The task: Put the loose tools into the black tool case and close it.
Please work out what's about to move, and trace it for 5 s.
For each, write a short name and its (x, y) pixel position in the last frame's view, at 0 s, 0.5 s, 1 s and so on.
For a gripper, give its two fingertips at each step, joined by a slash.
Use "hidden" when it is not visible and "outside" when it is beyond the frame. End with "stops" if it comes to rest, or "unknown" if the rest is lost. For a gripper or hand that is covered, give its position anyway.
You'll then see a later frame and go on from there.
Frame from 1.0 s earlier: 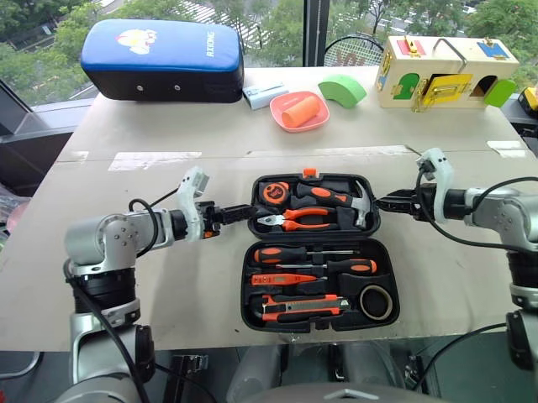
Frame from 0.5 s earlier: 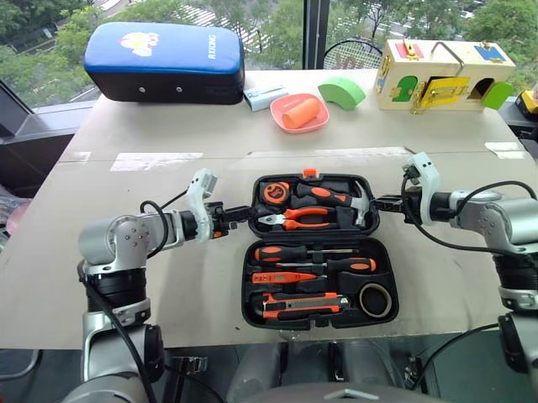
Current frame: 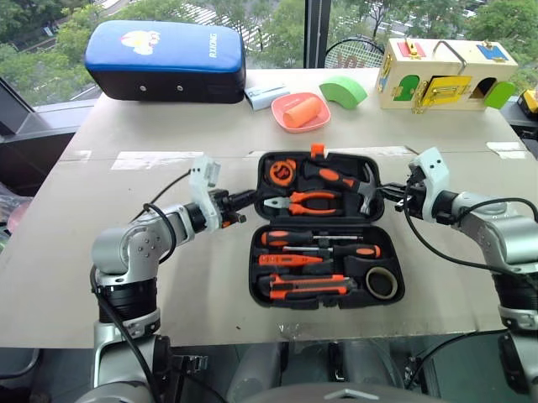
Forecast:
black tool case: (324, 231) (319, 222) (314, 227) (325, 229) (327, 230) (331, 233) stops
left gripper: (261, 193)/(260, 199) (248, 192)/(253, 204) (231, 209)/(245, 227) (207, 220)/(217, 229) (269, 195)/(268, 203) (275, 222)/(274, 228) (293, 221)/(293, 224) (317, 225)/(317, 229) (318, 225)/(318, 229) (320, 225)/(319, 229) (330, 220)/(328, 225)
right gripper: (377, 187)/(379, 192) (381, 192)/(382, 204) (384, 210)/(383, 229) (391, 278)/(392, 294) (366, 264)/(366, 271) (381, 238)/(382, 244) (389, 246)/(388, 252) (372, 255)/(371, 261) (371, 240)/(371, 246) (389, 261)/(388, 267) (378, 257)/(376, 264)

